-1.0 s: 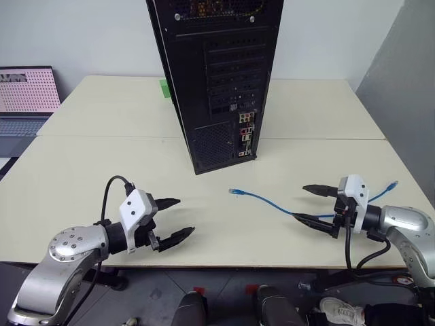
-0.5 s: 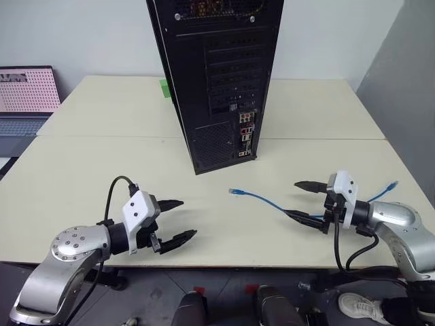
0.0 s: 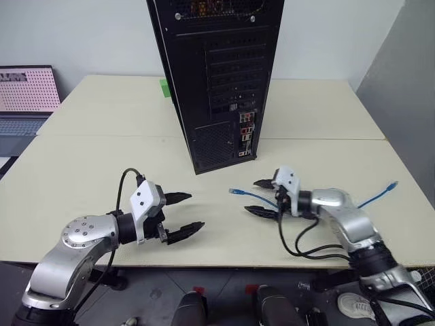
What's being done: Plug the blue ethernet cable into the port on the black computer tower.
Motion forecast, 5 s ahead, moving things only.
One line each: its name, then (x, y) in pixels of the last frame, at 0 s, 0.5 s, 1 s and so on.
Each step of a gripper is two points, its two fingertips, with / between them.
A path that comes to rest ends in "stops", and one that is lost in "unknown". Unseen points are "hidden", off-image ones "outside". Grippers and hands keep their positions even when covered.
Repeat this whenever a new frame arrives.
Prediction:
blue ethernet cable: (315, 205) (315, 206) (315, 206) (307, 211) (306, 212) (307, 215) (314, 219) (317, 218) (317, 216) (317, 214) (309, 199)
left gripper: (192, 196)/(205, 223) (197, 194)/(208, 221) (205, 192)/(214, 219) (220, 192)/(224, 220) (222, 203)/(223, 216) (226, 208)/(226, 213) (236, 205)/(234, 212) (238, 200)/(237, 211) (233, 191)/(236, 207) (227, 181)/(235, 203) (217, 160)/(233, 181)
right gripper: (253, 183)/(244, 207) (248, 189)/(244, 202) (242, 194)/(242, 197) (235, 204)/(235, 208) (233, 206)/(233, 210) (241, 206)/(240, 214) (255, 200)/(250, 221) (247, 199)/(241, 216) (250, 192)/(245, 203) (253, 185)/(249, 191) (249, 159)/(246, 163)

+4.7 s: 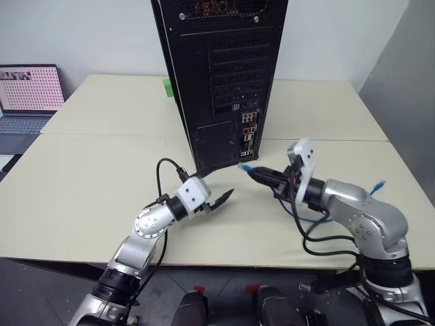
blue ethernet cable: (312, 204) (306, 196) (301, 188) (301, 186) (303, 187) (301, 187) stops
left gripper: (222, 166)/(234, 189) (213, 156)/(232, 176) (205, 147)/(231, 163) (205, 144)/(232, 160) stops
right gripper: (251, 168)/(247, 173) (248, 153)/(246, 157) (246, 138)/(244, 142) (247, 134)/(245, 139) (249, 134)/(246, 139) (247, 134)/(245, 138) stops

